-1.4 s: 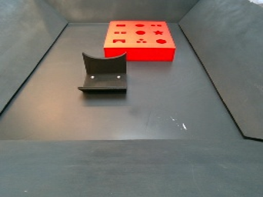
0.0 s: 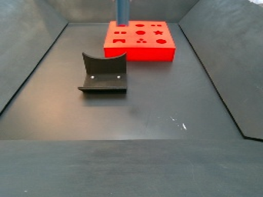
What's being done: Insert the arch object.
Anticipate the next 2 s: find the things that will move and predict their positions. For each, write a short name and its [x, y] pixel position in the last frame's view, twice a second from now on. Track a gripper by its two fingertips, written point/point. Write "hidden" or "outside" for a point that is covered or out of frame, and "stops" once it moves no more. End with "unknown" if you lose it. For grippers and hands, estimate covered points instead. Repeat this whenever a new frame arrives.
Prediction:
blue arch peg: [122, 9] [118, 19] [118, 21] [118, 26] [118, 32]
robot gripper: outside [109, 13]/[126, 14] [109, 17]/[126, 17] [109, 22]/[125, 22] [109, 28]/[125, 28]

